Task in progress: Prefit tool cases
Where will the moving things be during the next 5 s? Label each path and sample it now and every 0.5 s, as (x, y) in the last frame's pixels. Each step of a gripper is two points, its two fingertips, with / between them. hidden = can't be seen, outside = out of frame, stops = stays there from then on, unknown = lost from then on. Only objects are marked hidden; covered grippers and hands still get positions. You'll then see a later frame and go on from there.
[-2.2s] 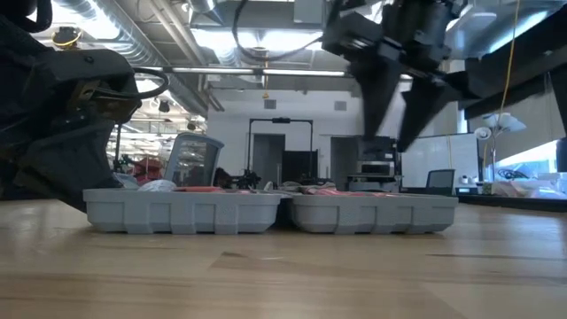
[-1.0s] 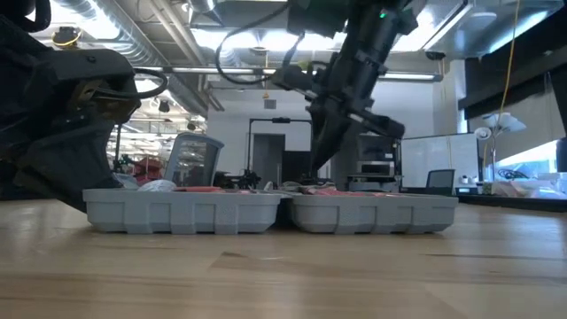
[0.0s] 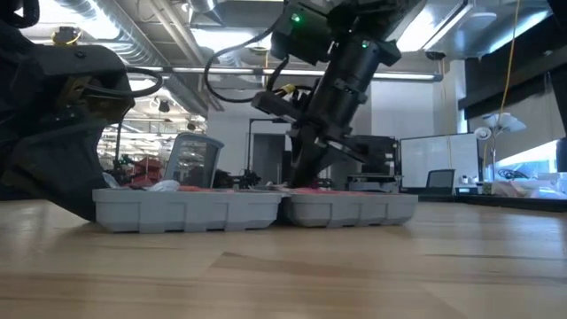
gray hinged tool case: (254, 209) (270, 211) (270, 211) (270, 211) (270, 211) (269, 211) (270, 211) (271, 211) (280, 211) (301, 212) (308, 213)
small pink flashlight with strap: (307, 191) (330, 191) (330, 191) (330, 191) (332, 192) (332, 191) (333, 191) (334, 191) (340, 192) (354, 193) (359, 193)
robot's left gripper: (113, 223)/(113, 223) (115, 222)/(115, 222) (116, 221)/(116, 221) (112, 224)/(112, 224) (101, 229)/(101, 229) (99, 230)/(99, 230) (99, 230)/(99, 230) (98, 231)/(98, 231) (101, 230)/(101, 230) stops
robot's right gripper: (291, 193)/(291, 193) (317, 150)/(317, 150) (295, 153)/(317, 162) (293, 173)/(322, 182) (289, 184)/(319, 193) (288, 181)/(311, 189) (292, 161)/(292, 161) (297, 199)/(297, 199) (314, 160)/(314, 160) (334, 196)/(334, 196) (299, 161)/(299, 161)

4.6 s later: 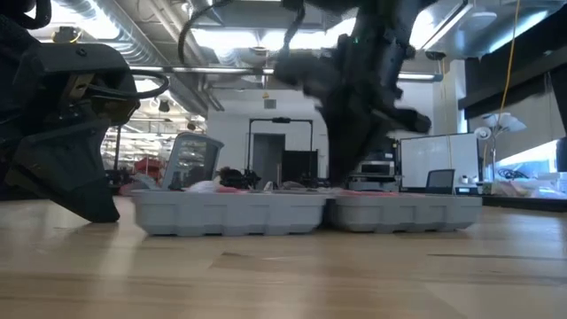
gray hinged tool case: (305, 213) (308, 213) (304, 214) (303, 214) (301, 214) (302, 214) (303, 214) (303, 214) (304, 212) (316, 213) (332, 214)
small pink flashlight with strap: (357, 193) (360, 193) (357, 191) (356, 191) (356, 191) (356, 191) (356, 191) (356, 191) (355, 191) (364, 191) (376, 191)
robot's left gripper: (104, 228)/(104, 228) (102, 228)/(102, 228) (101, 229)/(101, 229) (101, 230)/(101, 230) (114, 227)/(114, 227) (91, 169)/(91, 169) (105, 211)/(105, 211) (144, 220)/(144, 220) (167, 212)/(167, 212) (175, 207)/(175, 207) (185, 198)/(185, 198)
robot's right gripper: (337, 183)/(337, 183) (294, 168)/(294, 168) (296, 200)/(296, 200) (312, 173)/(312, 173) (338, 209)/(338, 209) (344, 139)/(344, 139) (440, 191)/(440, 191) (410, 197)/(410, 197) (415, 210)/(415, 210) (435, 183)/(435, 183) (439, 224)/(439, 224)

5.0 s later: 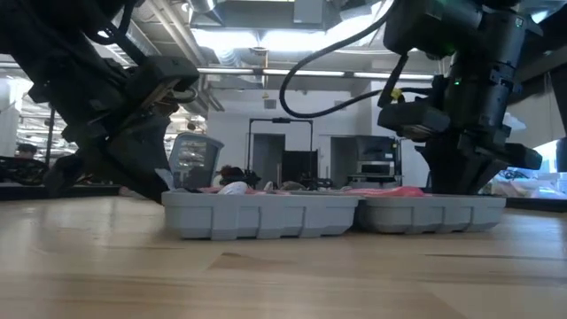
gray hinged tool case: (332, 214) (318, 203) (305, 213) (307, 204) (309, 195) (305, 181) (296, 165) (278, 159) (271, 159) (275, 162) (285, 162)
small pink flashlight with strap: (376, 191) (363, 191) (354, 191) (353, 191) (352, 191) (327, 186) (287, 179) (255, 181) (240, 184) (238, 184) (247, 184)
robot's left gripper: (185, 198)/(185, 198) (165, 169)/(165, 169) (135, 216)/(135, 216) (169, 215)/(169, 215) (175, 189)/(175, 189) (192, 146)/(192, 146) (217, 134)/(217, 134) (235, 121)/(235, 121) (239, 120)/(239, 120) (249, 131)/(249, 131) (264, 125)/(264, 125)
robot's right gripper: (439, 224)/(439, 224) (434, 223)/(434, 223) (428, 222)/(428, 222) (424, 222)/(424, 222) (426, 228)/(426, 228) (425, 228)/(425, 228) (393, 218)/(393, 218) (367, 226)/(367, 226) (358, 219)/(358, 219) (378, 193)/(378, 193) (412, 150)/(412, 150)

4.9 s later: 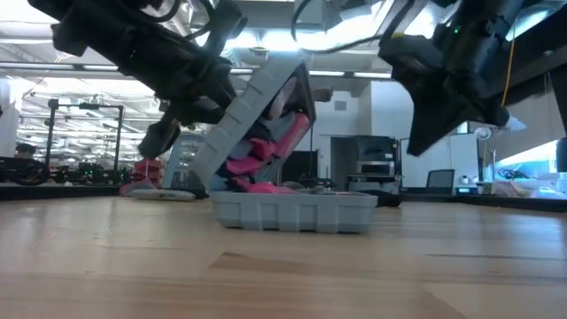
gray hinged tool case: (283, 162) (295, 164) (316, 165) (340, 167) (355, 167) (335, 163) (322, 177) (303, 206) (299, 212) stops
small pink flashlight with strap: (245, 184) (255, 184) (271, 185) (289, 185) (303, 185) (301, 184) (306, 185) (312, 185) stops
robot's left gripper: (258, 131)/(258, 131) (287, 98)/(287, 98) (305, 156)/(305, 156) (228, 146)/(228, 146) (245, 194)/(245, 194) (235, 203)/(235, 203) (199, 223)/(199, 223) (75, 271)/(75, 271) (57, 250)/(57, 250) (85, 244)/(85, 244) (91, 241)/(91, 241)
robot's right gripper: (414, 157)/(414, 157) (417, 152)/(417, 152) (417, 152)/(417, 152) (437, 124)/(437, 124) (371, 123)/(371, 123) (283, 81)/(283, 81) (272, 82)/(272, 82) (278, 96)/(278, 96) (297, 118)/(297, 118) (317, 143)/(318, 145) (316, 144)/(307, 157)

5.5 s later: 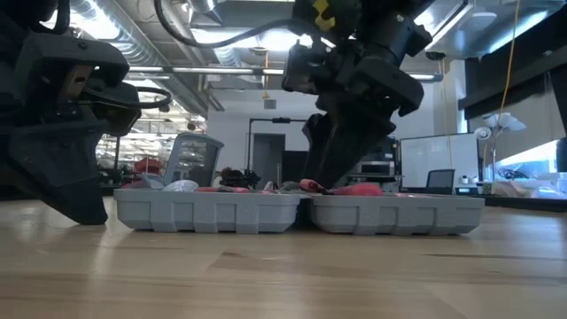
gray hinged tool case: (299, 212) (297, 212) (292, 210) (292, 210) (292, 210) (290, 210) (287, 209) (284, 208) (282, 207) (282, 207) (273, 207)
small pink flashlight with strap: (314, 186) (312, 186) (291, 184) (268, 188) (268, 188) (265, 189) (262, 190) (259, 189) (258, 189) (257, 189) (249, 189)
robot's left gripper: (98, 237)/(98, 237) (103, 235)/(103, 235) (105, 234)/(105, 234) (104, 234)/(104, 234) (41, 227)/(41, 227) (31, 236)/(31, 236) (31, 237)/(31, 237) (35, 235)/(35, 235) stops
robot's right gripper: (322, 189)/(307, 192) (326, 200)/(317, 201) (296, 165)/(296, 165) (302, 96)/(302, 97) (290, 139)/(277, 155) (293, 194)/(272, 194) (290, 210)/(274, 206) (285, 190)/(285, 190) (248, 118)/(248, 118) (274, 167)/(275, 177) (270, 194)/(270, 190)

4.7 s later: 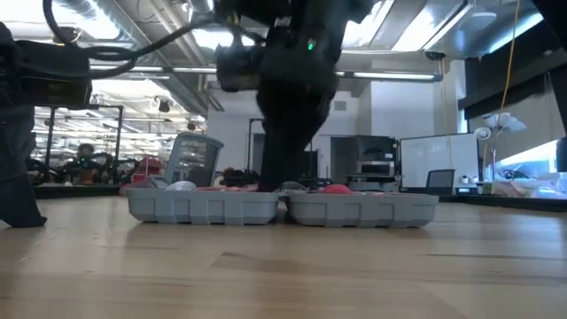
gray hinged tool case: (282, 207) (268, 207) (254, 207) (248, 206) (249, 206) (258, 207) (264, 207) stops
small pink flashlight with strap: (257, 189) (244, 189) (230, 189) (225, 190) (228, 189) (237, 186) (271, 142) (374, 141) (412, 166) (430, 194) (445, 215)
robot's left gripper: (36, 232)/(36, 232) (38, 231)/(38, 231) (39, 230)/(39, 230) (74, 234)/(74, 234) (83, 237)/(83, 237) (81, 239)/(81, 239) (80, 239)/(80, 239) (50, 244)/(50, 244) (50, 192)/(50, 192) (163, 123)/(163, 123) (234, 118)/(234, 118)
robot's right gripper: (269, 190)/(271, 189) (261, 200)/(263, 194) (233, 197)/(232, 188) (230, 193)/(223, 187) (216, 203)/(216, 194) (223, 200)/(223, 200) (239, 132)/(239, 132) (355, 142)/(355, 142) (464, 183)/(464, 183) (429, 197)/(424, 195) (411, 138)/(407, 136)

